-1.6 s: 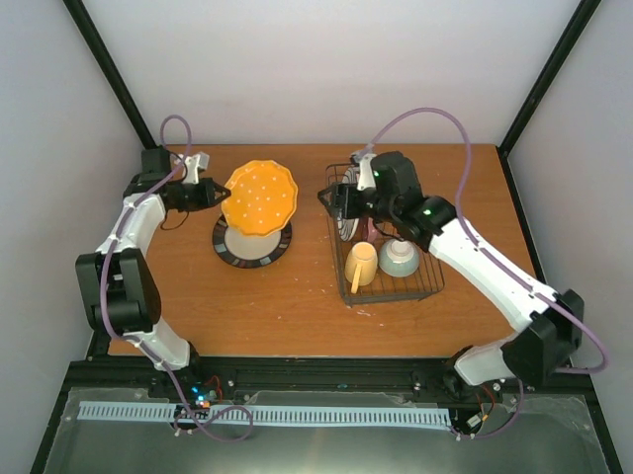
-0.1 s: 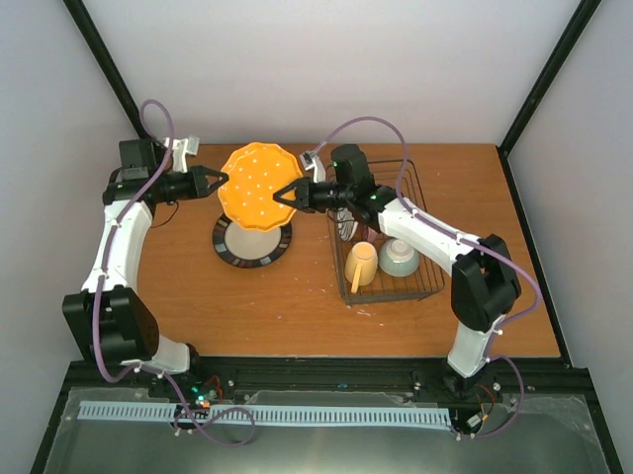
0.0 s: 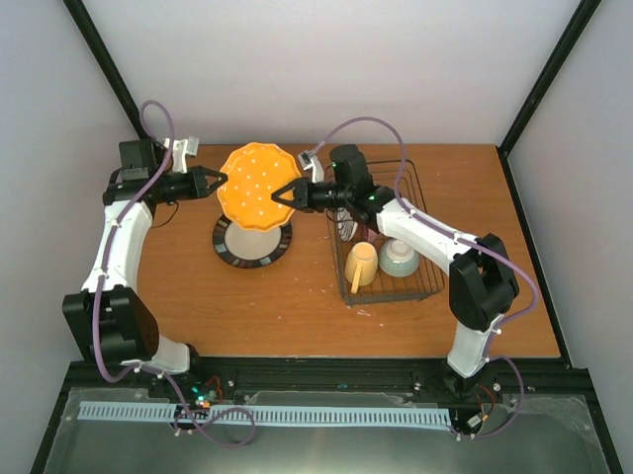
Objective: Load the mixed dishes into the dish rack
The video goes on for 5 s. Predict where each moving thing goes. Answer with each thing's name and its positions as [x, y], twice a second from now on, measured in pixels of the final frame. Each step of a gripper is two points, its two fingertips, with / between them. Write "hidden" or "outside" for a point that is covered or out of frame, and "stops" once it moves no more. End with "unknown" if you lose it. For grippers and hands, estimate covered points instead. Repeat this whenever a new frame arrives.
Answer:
orange polka-dot plate: [259, 187] [321, 176] [382, 165] [413, 172] [398, 196] [391, 203] stops
robot's left gripper: [225, 178]/[227, 178] [207, 179]/[232, 174] [181, 175]/[214, 170] [183, 180]/[216, 175] [184, 184]/[216, 179] [182, 185]/[215, 180] [182, 186]/[215, 181] [183, 188]/[216, 183] [184, 197]/[217, 189] [183, 227]/[210, 213] [208, 241]/[222, 230]
robot's right gripper: [272, 198]/[275, 199] [280, 202]/[284, 203] [371, 167]/[378, 167] [429, 185]/[436, 186] [406, 206]/[413, 206] [399, 211]/[405, 210] [395, 212]/[401, 212] [388, 210]/[400, 210] [389, 205]/[407, 205] [407, 168]/[444, 174] [396, 167]/[426, 171]

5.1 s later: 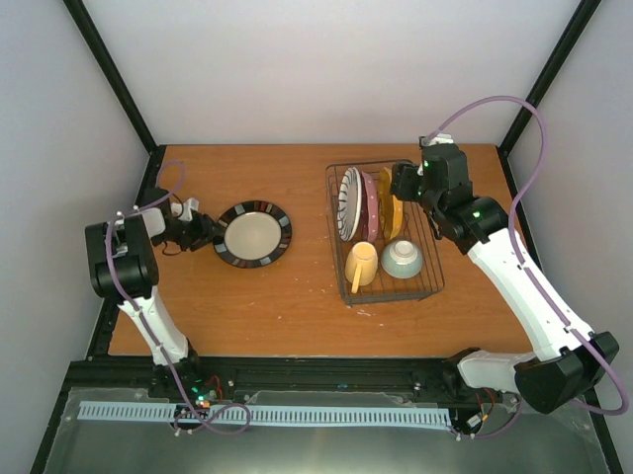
cream plate with dark striped rim: [252, 234] [254, 224] [256, 214] [256, 191] [256, 178] [254, 180] [249, 181] [244, 184] [277, 170] [380, 147] [431, 163]
robot's left gripper: [213, 240]/[224, 231] [233, 235]/[233, 235] [229, 226]/[230, 226] [220, 183]/[220, 183] [220, 181]/[220, 181] [220, 184]/[221, 184] [216, 185]/[216, 184] [211, 185]/[222, 177] [171, 169]/[200, 161] [155, 173]/[189, 163] [159, 178]/[192, 168]
robot's right gripper: [394, 168]/[424, 171] [390, 170]/[419, 173] [378, 169]/[412, 172] [332, 179]/[357, 181] [312, 181]/[328, 186] [288, 190]/[299, 194] [277, 191]/[278, 192] [272, 195]/[272, 195] [296, 184]/[297, 184] [406, 156]/[407, 156] [461, 180]/[463, 180]

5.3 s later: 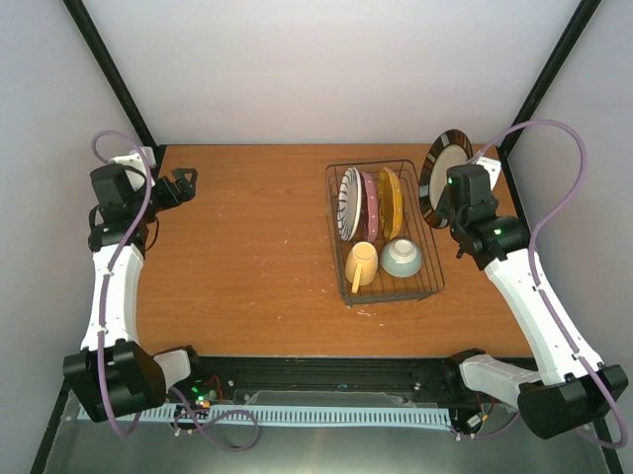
cream plate with dark striped rim: [446, 179] [435, 184] [429, 184] [422, 188] [416, 194] [409, 201] [406, 200] [401, 199] stops
robot's left gripper: [164, 182]/[195, 172] [168, 184]/[198, 173] [166, 184]/[196, 173] [165, 185]/[196, 175] [165, 185]/[197, 176] [166, 187]/[197, 177] [166, 187]/[197, 177] [172, 190]/[201, 180] [176, 195]/[204, 184] [179, 200]/[206, 188] [179, 200]/[206, 188]
robot's right gripper: [465, 192]/[466, 192] [455, 193]/[456, 193] [448, 194]/[449, 194] [441, 191]/[442, 191] [434, 197]/[435, 197] [417, 205]/[425, 205] [419, 202]/[439, 202] [430, 169]/[470, 175] [435, 187]/[477, 194] [435, 194]/[477, 202] [439, 196]/[482, 204]

